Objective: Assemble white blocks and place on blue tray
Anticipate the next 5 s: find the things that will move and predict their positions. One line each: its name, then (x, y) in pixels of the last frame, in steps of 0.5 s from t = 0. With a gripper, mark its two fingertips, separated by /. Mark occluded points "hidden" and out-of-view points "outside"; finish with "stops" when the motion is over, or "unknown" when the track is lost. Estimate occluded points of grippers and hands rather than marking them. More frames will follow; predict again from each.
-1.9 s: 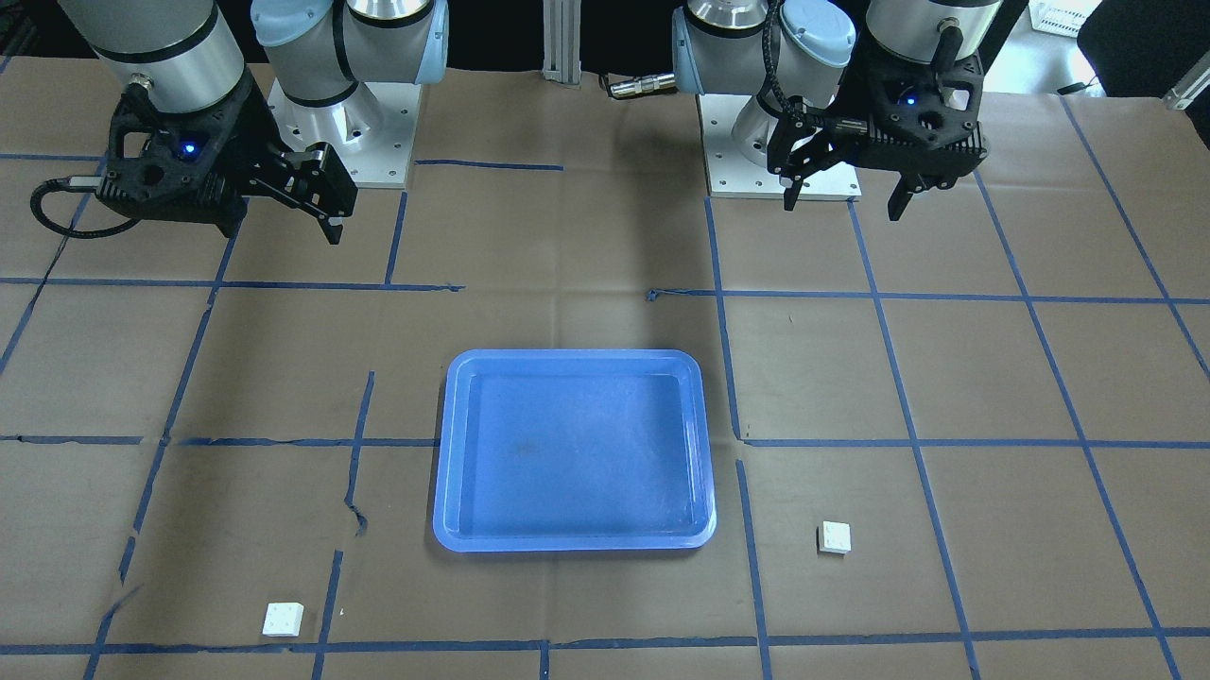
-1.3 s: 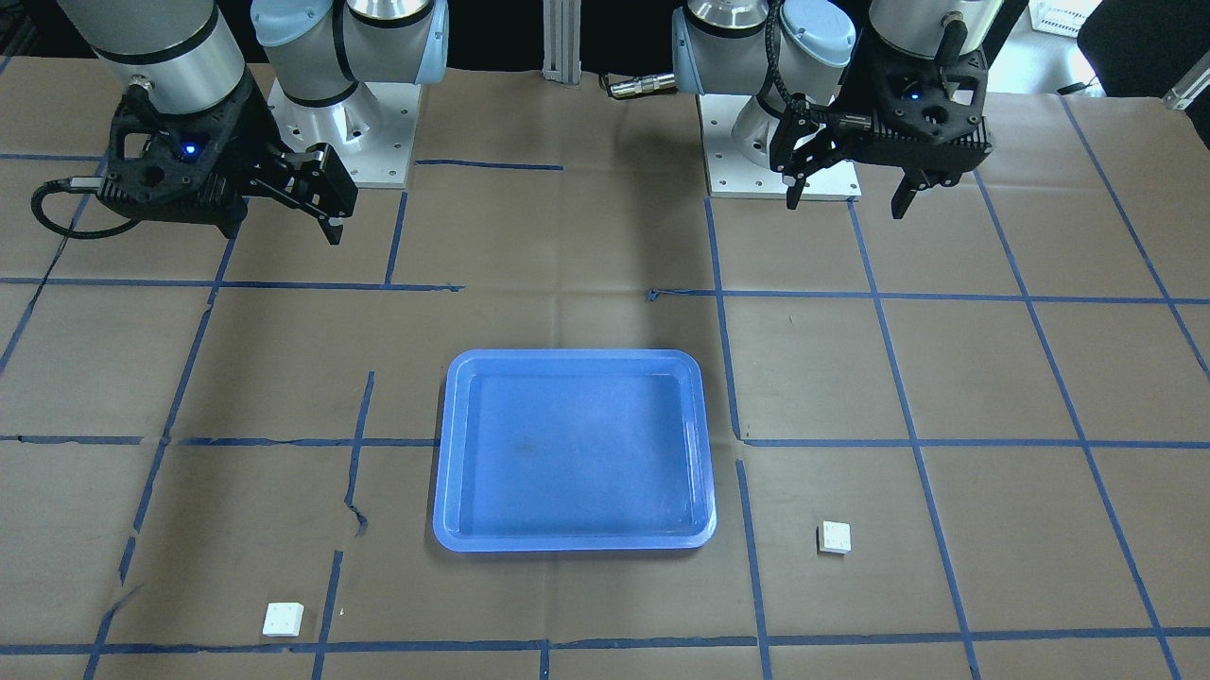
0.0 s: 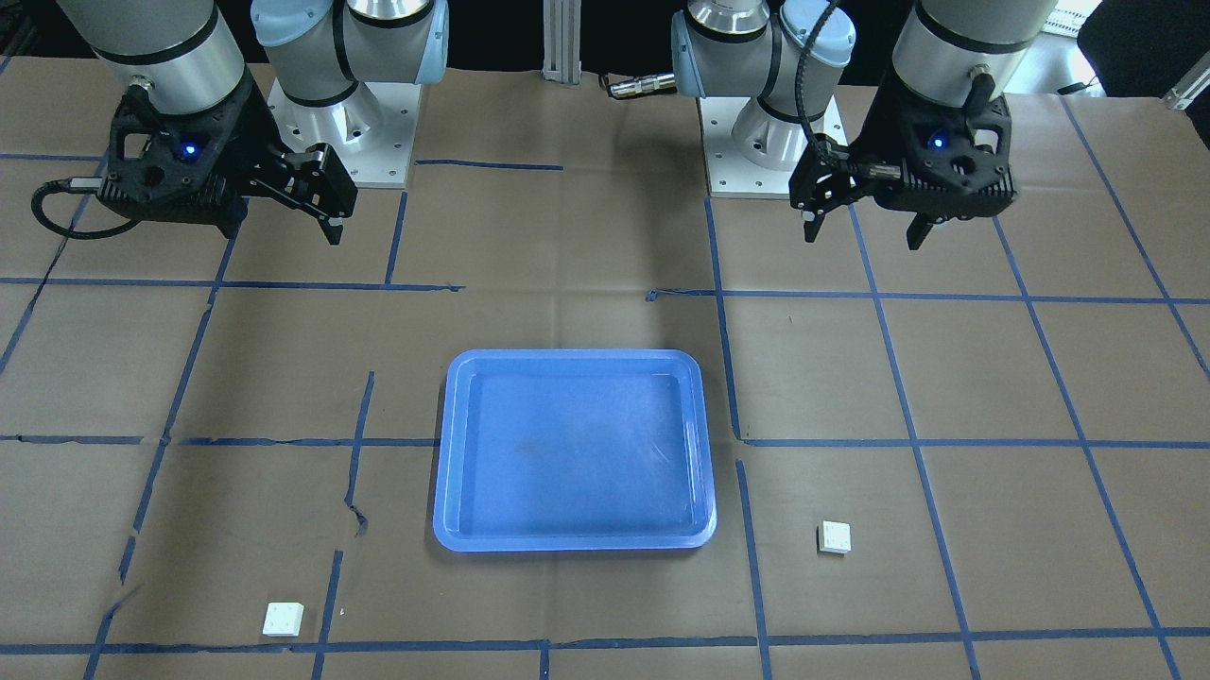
small white block: (834, 538) (834, 538) (834, 538) (834, 538) (831, 538) (821, 535) (740, 499) (614, 440) (597, 434) (587, 432) (580, 431)
robot's left gripper: (905, 246)/(811, 240) (933, 394)/(846, 392) (900, 513)/(823, 511) (870, 541)/(799, 536) (852, 543)/(803, 539) (844, 542)/(817, 539) (747, 510)/(720, 498) (612, 452)/(601, 429) (586, 427)/(584, 403) (579, 447)/(578, 423) (577, 452)/(573, 407)
robot's right gripper: (335, 237)/(240, 232) (335, 239)/(241, 233) (334, 239)/(239, 236) (325, 251)/(228, 273) (277, 297)/(194, 356) (204, 378)/(154, 467) (188, 456)/(160, 552) (235, 515)/(218, 606) (264, 553)/(249, 638) (274, 564)/(259, 646) (277, 573)/(266, 639)

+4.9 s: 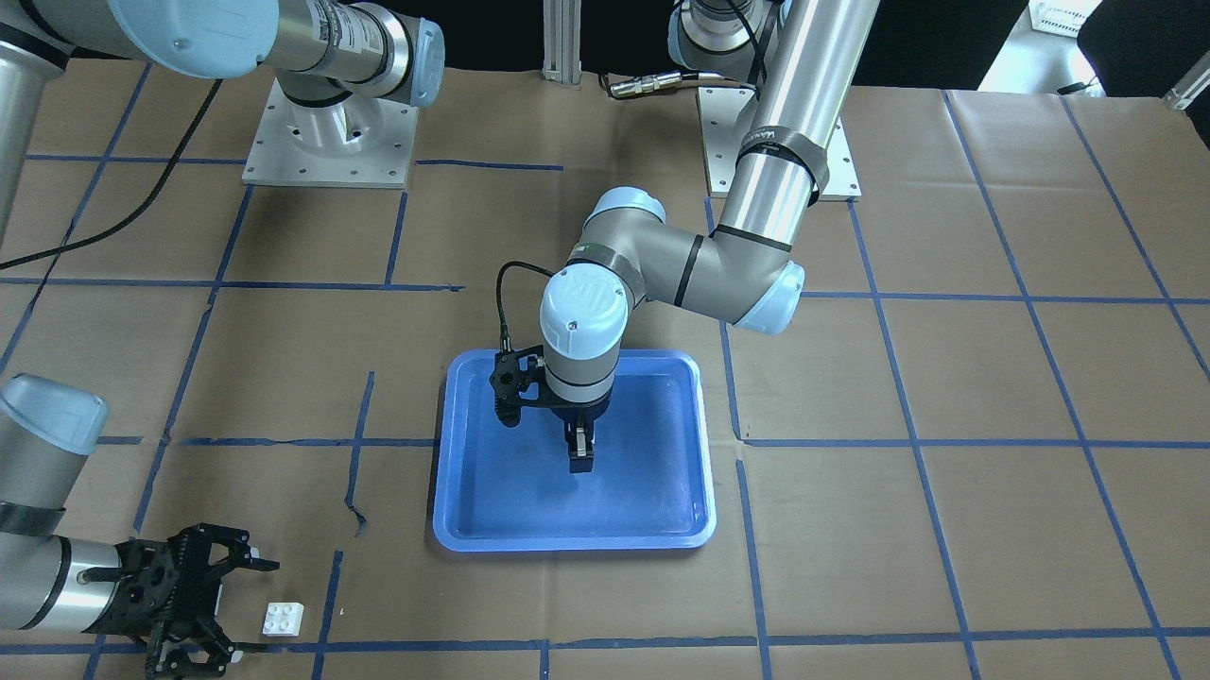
small white block: (282, 620) (282, 620) (284, 614) (306, 584) (328, 553) (431, 497) (511, 453) (526, 446) (541, 438) (553, 432) (557, 430)
robot's left gripper: (576, 452)/(573, 412) (585, 431)/(579, 367) (641, 340)/(617, 271) (730, 238)/(662, 186) (820, 207)/(728, 196) (848, 198)/(756, 205) (871, 201)/(778, 205) stops
robot's right gripper: (276, 569)/(263, 643) (278, 584)/(270, 630) (275, 596)/(269, 627) (264, 597)/(258, 630) (310, 542)/(306, 574) (422, 455)/(422, 483) (512, 432)/(511, 459) (530, 414)/(529, 438) (542, 416)/(541, 439) stops

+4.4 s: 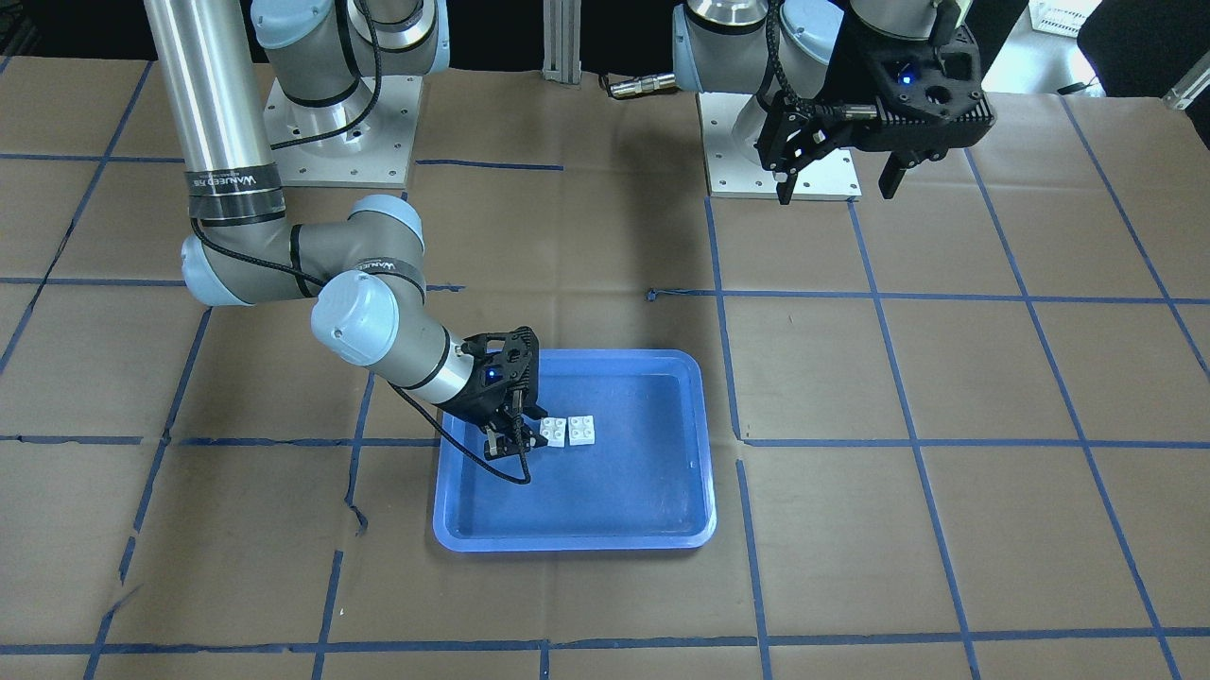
robot's right gripper: (544, 416)/(543, 439) (549, 413)/(549, 437) (551, 413)/(550, 436) (551, 412)/(551, 435) (551, 412)/(551, 435) (551, 410)/(551, 436) (554, 403)/(554, 440) (546, 388)/(535, 453) (507, 358)/(473, 424) (410, 349)/(341, 401) (339, 307)/(245, 327)

